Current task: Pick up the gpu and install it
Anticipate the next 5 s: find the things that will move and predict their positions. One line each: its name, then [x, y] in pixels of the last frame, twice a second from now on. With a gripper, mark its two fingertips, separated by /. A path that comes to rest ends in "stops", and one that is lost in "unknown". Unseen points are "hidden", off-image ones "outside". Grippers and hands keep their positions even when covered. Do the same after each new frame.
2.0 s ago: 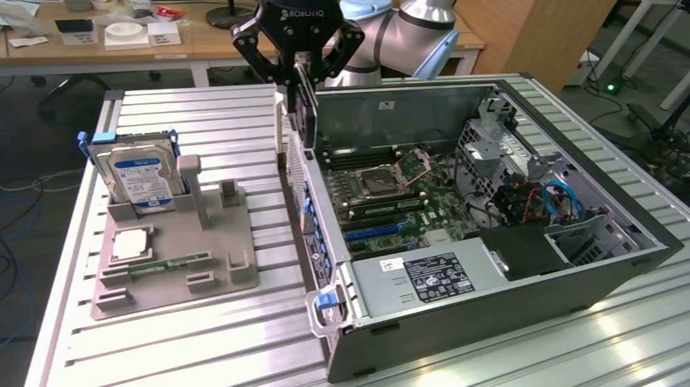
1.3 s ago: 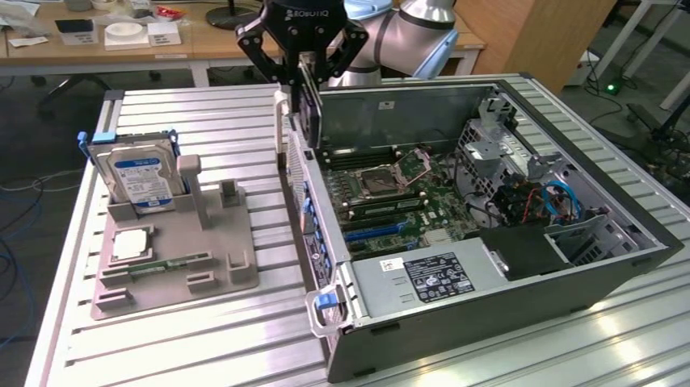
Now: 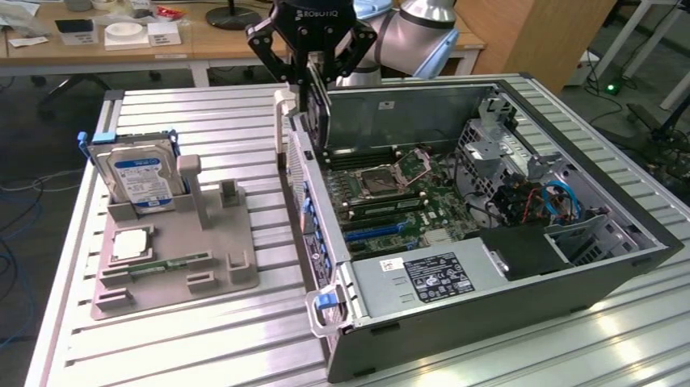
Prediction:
graphics card: [317, 100] [320, 100] [324, 100] [328, 100] [332, 99] [337, 99] [340, 99] [343, 98] [346, 98] [349, 98] [353, 98]
gripper: [318, 107]/[303, 109] [321, 107]/[306, 108] [325, 107]/[310, 108] [329, 106]/[314, 108] [333, 106]/[319, 107] [337, 106]/[322, 107] [340, 106]/[325, 107] [343, 106]/[328, 107] [346, 105]/[331, 107] [349, 105]/[334, 106] [351, 105]/[337, 106]

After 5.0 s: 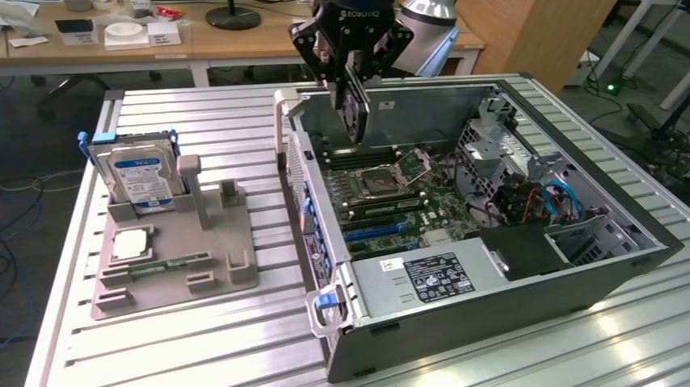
graphics card: [353, 98] [356, 97] [360, 97] [363, 97] [366, 96] [369, 96] [371, 96] [374, 96] [378, 96] [381, 96] [384, 95]
gripper: [351, 105]/[337, 106] [355, 105]/[340, 106] [358, 104]/[344, 106] [361, 104]/[347, 105] [364, 104]/[350, 105] [367, 104]/[353, 105] [369, 104]/[355, 105] [372, 103]/[358, 105] [375, 103]/[361, 104] [378, 103]/[364, 104] [381, 103]/[367, 104]

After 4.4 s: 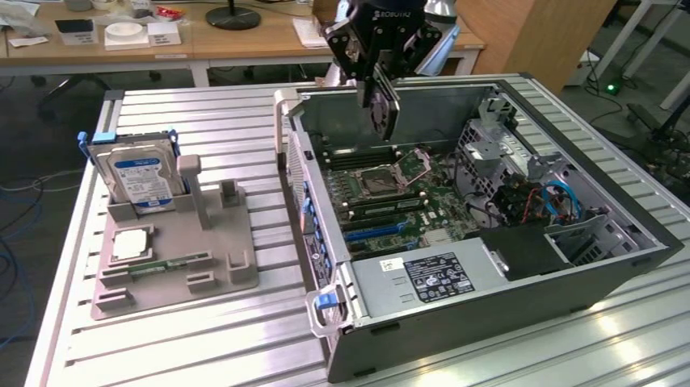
graphics card: [381, 96] [384, 95] [387, 95] [390, 95] [393, 94] [395, 94] [398, 94] [401, 93] [403, 93] stops
gripper: [377, 103]/[364, 104] [380, 103]/[367, 104] [383, 103]/[369, 104] [386, 102]/[372, 104] [389, 102]/[375, 103] [391, 102]/[378, 103] [394, 102]/[381, 103] [397, 102]/[383, 103] [399, 101]/[386, 103] stops

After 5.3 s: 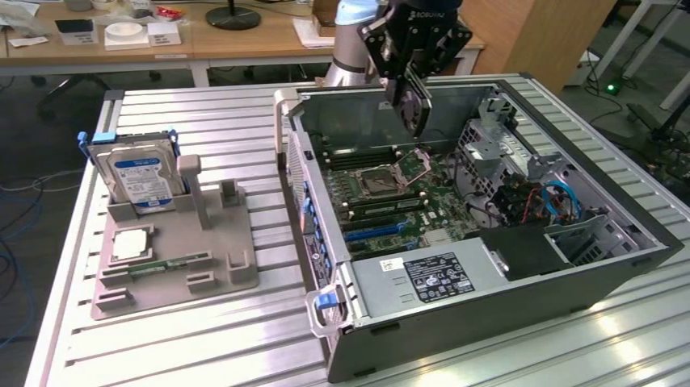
graphics card: [410, 92] [413, 92] [416, 92] [419, 91] [422, 91] [424, 91] [427, 91] [430, 90] [432, 90] stops
gripper: [406, 101]/[393, 102] [409, 101]/[396, 102] [412, 101]/[399, 102] [414, 100]/[402, 101] [417, 100]/[404, 101] [420, 100]/[407, 101] [423, 100]/[410, 101] [425, 100]/[413, 101] [428, 99]/[415, 101] stops

